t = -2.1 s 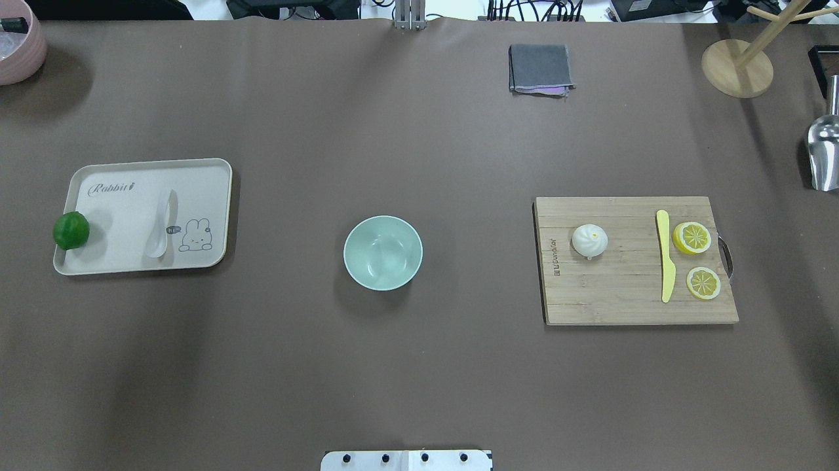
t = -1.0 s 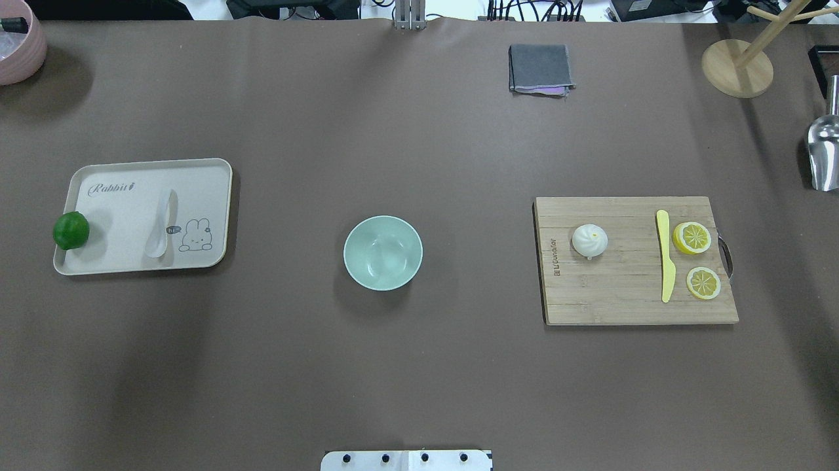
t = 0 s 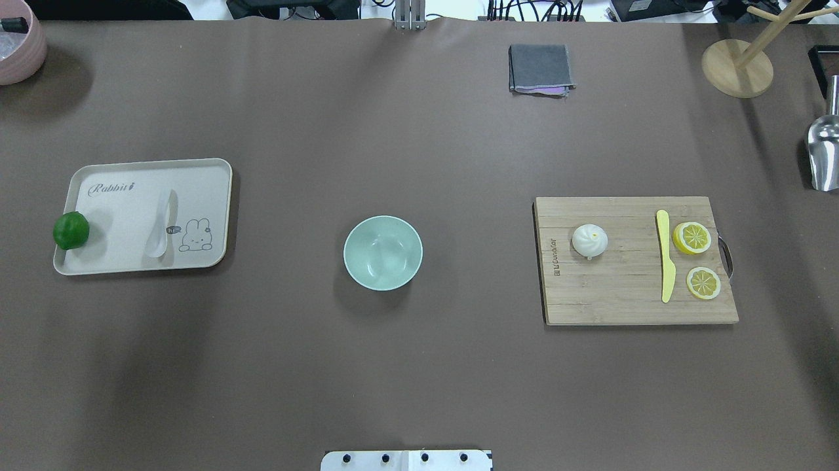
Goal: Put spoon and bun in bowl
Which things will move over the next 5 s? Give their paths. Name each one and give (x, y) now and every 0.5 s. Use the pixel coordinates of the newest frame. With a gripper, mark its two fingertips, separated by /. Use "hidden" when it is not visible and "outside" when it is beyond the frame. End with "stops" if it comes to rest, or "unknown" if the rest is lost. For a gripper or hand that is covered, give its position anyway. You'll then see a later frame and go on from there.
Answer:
white ceramic spoon: (159, 225) (159, 225) (159, 225) (159, 225) (159, 225) (159, 225) (159, 225) (190, 219) (224, 213) (260, 210) (309, 223)
robot's left gripper: outside outside outside outside (34, 164)/(83, 171) (111, 195)/(148, 200) (135, 211)/(167, 215) (149, 215)/(174, 218) (179, 208)/(183, 208) (274, 192)/(277, 192) (346, 219)/(350, 218)
robot's right gripper: outside outside outside (832, 206)/outside (709, 209)/(752, 197) (640, 220)/(686, 210) (616, 235)/(662, 223) (599, 246)/(643, 232) (594, 247)/(639, 233) (587, 244)/(628, 230) (587, 239)/(609, 232)

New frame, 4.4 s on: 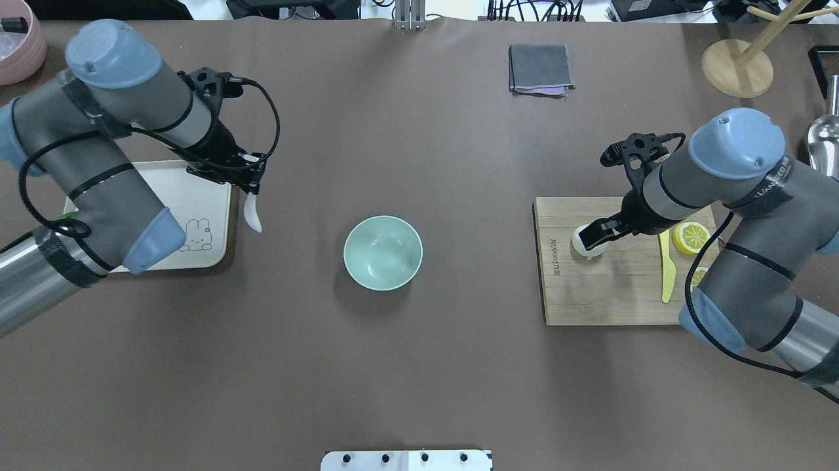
white ceramic spoon: (252, 208) (301, 221) (350, 233) (375, 240) stops
white steamed bun: (590, 241) (590, 241) (590, 241) (561, 239) (505, 237) (450, 235) (420, 250) (393, 263) stops
robot's left gripper: (253, 190)/(257, 190) (339, 215)/(342, 215) (362, 225)/(366, 225) (369, 220)/(379, 219) (310, 183)/(357, 178) (154, 161)/(196, 167) (103, 154)/(144, 163) (75, 147)/(116, 157) outside/(1, 146) outside outside
robot's right gripper: (588, 244)/(630, 231) (585, 240)/(614, 230) (594, 239)/(597, 237) (588, 235)/(590, 234) (555, 211)/(557, 210) (444, 232)/(446, 231) (386, 246)/(393, 246) (448, 230)/(494, 228) (633, 193)/(681, 183) (791, 192)/(837, 178) outside

